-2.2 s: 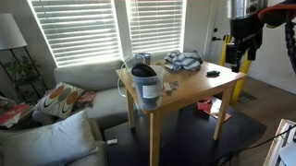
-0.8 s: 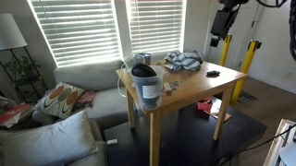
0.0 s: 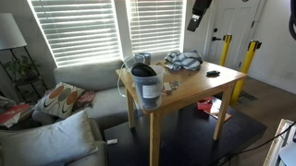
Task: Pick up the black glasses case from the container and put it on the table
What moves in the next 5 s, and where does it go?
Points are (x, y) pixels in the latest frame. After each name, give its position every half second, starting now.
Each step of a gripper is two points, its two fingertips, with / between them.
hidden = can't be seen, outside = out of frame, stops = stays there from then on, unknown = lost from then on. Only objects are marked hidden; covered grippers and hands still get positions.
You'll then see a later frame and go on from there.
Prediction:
gripper: (195, 27)/(191, 31) (193, 29)/(189, 34) (170, 46)/(165, 51) (155, 57)/(151, 63) (154, 60)/(151, 67) (151, 58)/(149, 66) (145, 64)/(144, 71) (144, 65)/(142, 72) (144, 66)/(142, 72) (150, 67)/(149, 73) (154, 65)/(154, 71)

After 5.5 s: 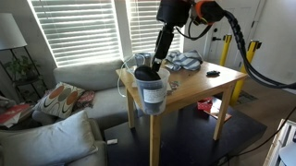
black glasses case: (151, 88) (151, 87) (148, 85) (150, 79) (151, 69) (154, 51) (164, 32) (175, 13) (198, 22) (208, 40) (212, 53)
clear plastic container: (153, 91) (152, 91) (149, 89) (151, 82) (151, 82) stops
gripper: (155, 65)/(155, 70) (152, 69)/(151, 74) (145, 73)/(144, 78) (147, 76)/(146, 77) (149, 66)/(149, 67) (152, 47)/(151, 48) (150, 19)/(149, 19) (172, 1)/(171, 2) (197, 19)/(197, 20) (208, 40)/(208, 41) (211, 54)/(212, 56)

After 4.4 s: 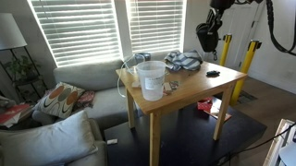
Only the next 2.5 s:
black glasses case: (208, 38) (211, 51) (212, 57) (210, 59) (207, 63) (207, 66)
gripper: (206, 37)/(207, 38) (210, 52)/(211, 53) (213, 59)/(214, 60) (209, 61)/(210, 63) (207, 64)/(209, 66) (203, 52)/(207, 60)

